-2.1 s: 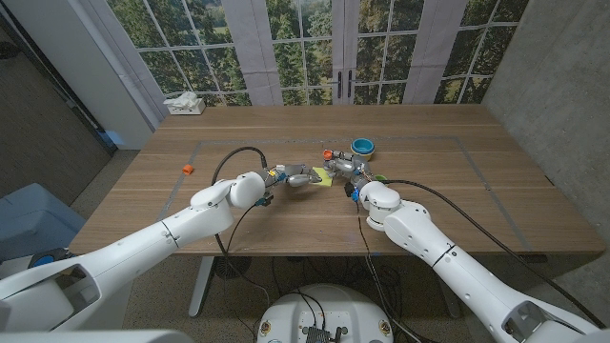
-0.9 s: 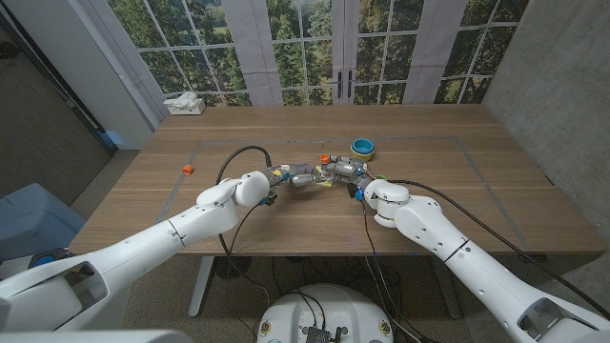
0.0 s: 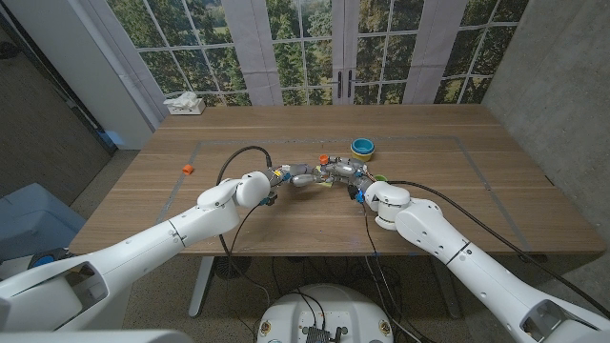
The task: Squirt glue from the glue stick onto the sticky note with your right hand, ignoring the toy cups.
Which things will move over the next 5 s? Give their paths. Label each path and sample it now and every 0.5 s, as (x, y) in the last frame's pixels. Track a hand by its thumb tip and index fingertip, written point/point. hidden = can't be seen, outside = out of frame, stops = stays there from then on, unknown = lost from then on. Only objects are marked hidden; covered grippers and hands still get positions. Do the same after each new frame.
glue stick with orange base: (324, 168) (326, 162) (329, 158) (331, 154) (334, 152) (338, 151) (341, 151) (344, 155) (344, 158) (343, 162) (341, 166)
left robot hand: (321, 179)/(318, 173) (324, 178)/(320, 173) (325, 178)/(320, 173) (325, 177)/(319, 172) (322, 167)/(316, 161) (320, 161)/(316, 152) (316, 158)/(312, 144) (311, 153)/(306, 139) (306, 151)/(302, 137) (301, 148)/(298, 136) (296, 146)/(294, 135)
right robot hand: (321, 169)/(319, 164) (325, 163)/(321, 157) (328, 159)/(323, 153) (330, 155)/(325, 148) (333, 153)/(329, 147) (336, 152)/(332, 146) (340, 154)/(336, 147) (344, 158)/(339, 150) (344, 162)/(339, 154) (343, 166)/(337, 157) (341, 170)/(335, 161)

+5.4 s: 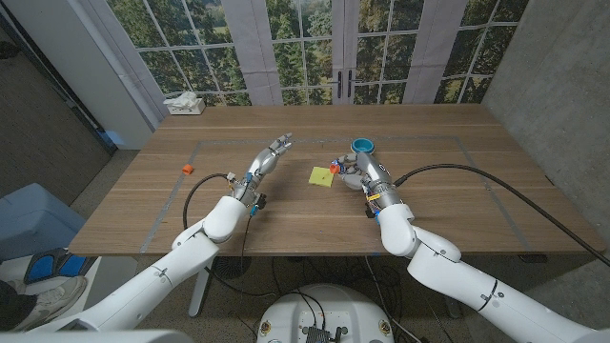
glue stick with orange base: (340, 169) (338, 173) (337, 178) (338, 183) (342, 186) (346, 187) (345, 187) stops
left robot hand: (292, 144)/(291, 134) (286, 147)/(286, 134) (281, 149)/(282, 134) (278, 149)/(279, 134) (279, 148)/(279, 133) (280, 148)/(280, 132) stops
right robot hand: (339, 172)/(333, 164) (338, 178)/(330, 169) (337, 184)/(328, 174) (338, 188)/(329, 179) (341, 191)/(332, 181) (344, 192)/(335, 182) (344, 191)/(336, 179) (339, 190)/(332, 177) (333, 184)/(322, 175) (330, 170)/(322, 163) (328, 160)/(325, 154)

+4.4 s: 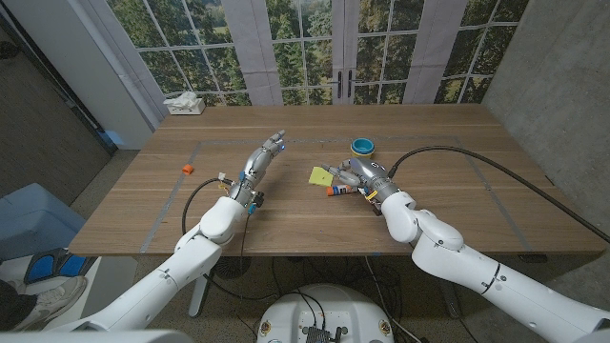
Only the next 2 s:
right robot hand: (331, 171)/(321, 165) (328, 162)/(325, 156) (326, 152)/(328, 147) (329, 149)/(331, 138) (335, 150)/(333, 131)

